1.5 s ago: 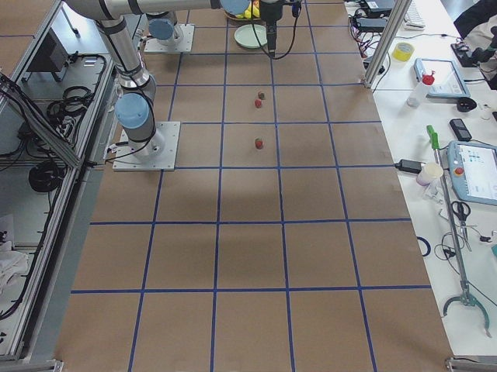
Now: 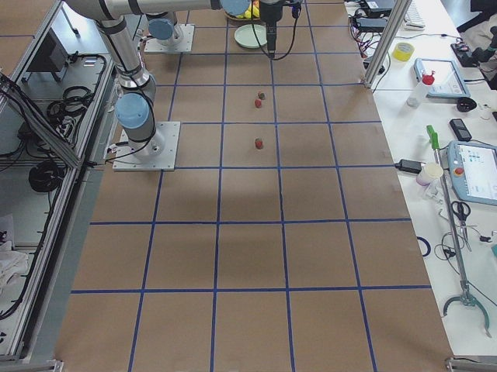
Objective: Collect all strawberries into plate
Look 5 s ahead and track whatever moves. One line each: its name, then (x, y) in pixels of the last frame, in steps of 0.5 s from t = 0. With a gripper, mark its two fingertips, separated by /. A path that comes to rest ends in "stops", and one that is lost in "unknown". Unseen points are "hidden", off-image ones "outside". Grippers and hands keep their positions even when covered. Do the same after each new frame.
dark red strawberry: (262, 96) (262, 96) (262, 96) (262, 96) (262, 96) (262, 96) (262, 96) (262, 96) (262, 95) (261, 87) (260, 71)
robot's right gripper: (272, 43)/(272, 58) (271, 43)/(271, 58) (272, 45)/(272, 60) (274, 54)/(273, 68) (272, 66)/(272, 79) (265, 81)/(264, 93) (262, 87)/(261, 99) (260, 92)/(259, 100) (260, 93)/(260, 98) (263, 89)/(262, 93) (264, 70)/(263, 75)

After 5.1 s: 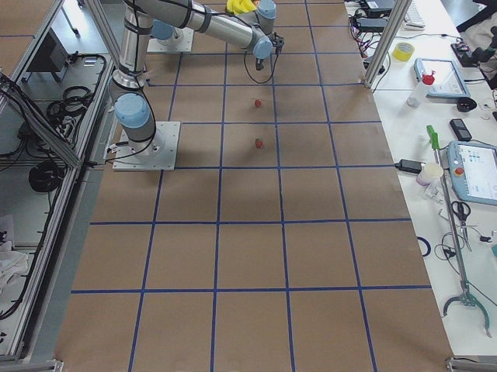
red strawberry: (258, 103) (258, 103) (258, 103) (258, 103) (258, 103) (258, 103) (258, 103) (259, 88) (257, 77) (252, 71) (252, 72)
robot's right gripper: (260, 66)/(258, 71) (251, 62)/(250, 67) (252, 60)/(249, 68) (261, 68)/(258, 79) (260, 93)/(259, 104) (259, 96)/(257, 110) (257, 101)/(257, 109) (260, 95)/(259, 101) (258, 69)/(256, 76) (253, 70)/(251, 76) (255, 66)/(252, 78)

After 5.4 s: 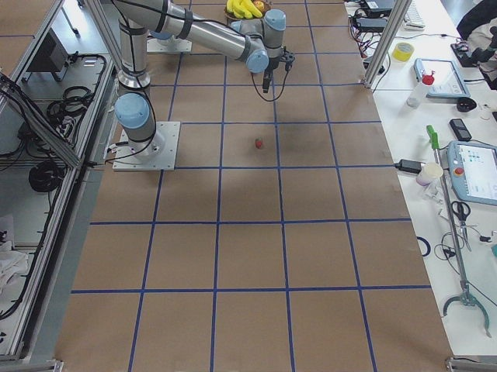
red strawberry: (259, 143) (259, 143) (259, 143) (259, 143) (259, 143) (259, 143) (259, 143) (261, 119) (264, 90) (262, 74) (259, 64)
robot's right gripper: (268, 79)/(265, 93) (270, 110)/(268, 123) (262, 129)/(259, 142) (258, 133)/(256, 145) (261, 133)/(259, 145) (259, 136)/(258, 147) (258, 141)/(257, 146) (262, 132)/(261, 137) (266, 91)/(265, 96) (263, 69)/(261, 73) (258, 64)/(256, 69)

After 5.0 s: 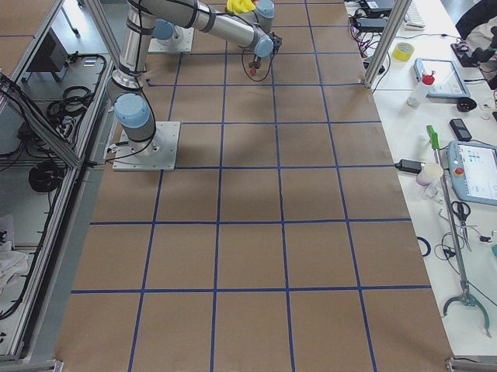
robot's left gripper: outside outside outside outside outside outside/(258, 1) (257, 22)/(258, 30) (252, 42)/(253, 50) (251, 51)/(251, 60) (249, 56)/(249, 65) (250, 60)/(250, 68)
robot's right gripper: (258, 64)/(256, 69) (258, 59)/(255, 69) (264, 54)/(260, 65) (267, 51)/(265, 64) (269, 50)/(266, 64) (267, 41)/(265, 56) stops

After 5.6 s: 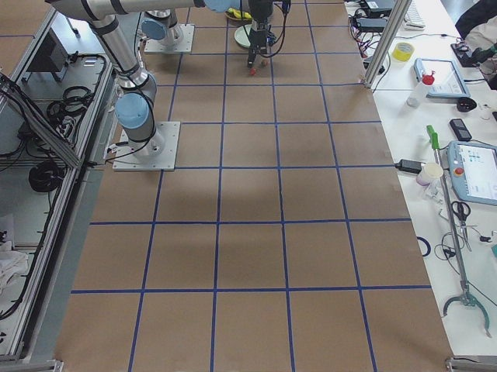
dark red strawberry: (252, 64) hidden hidden hidden hidden hidden hidden (254, 31) stops
robot's left gripper: (249, 64)/(249, 69) (252, 64)/(252, 67) (261, 49)/(261, 53) (262, 28)/(262, 31) (258, 26)/(258, 29) (255, 28)/(256, 32) (259, 22)/(261, 30) (269, 25)/(272, 33) (274, 39)/(279, 46) (270, 53)/(278, 60) (261, 59)/(269, 67)

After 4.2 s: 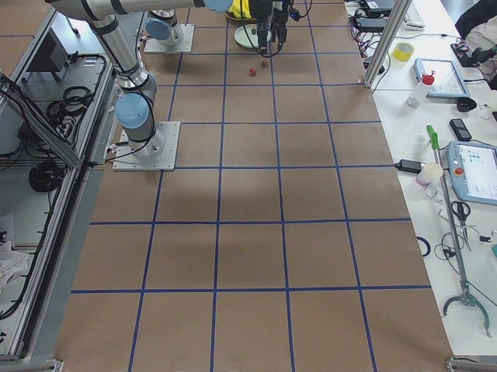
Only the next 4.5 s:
red strawberry: (264, 64) (264, 64) (264, 64) (264, 64) hidden hidden hidden hidden hidden (245, 41)
robot's left gripper: (274, 44)/(280, 51) (267, 56)/(275, 63) (260, 60)/(268, 67) (260, 63)/(265, 68) (266, 58)/(269, 61) (270, 35)/(273, 39) (261, 28)/(262, 31) (255, 31)/(257, 34) (256, 26)/(259, 35) (262, 31)/(267, 39)

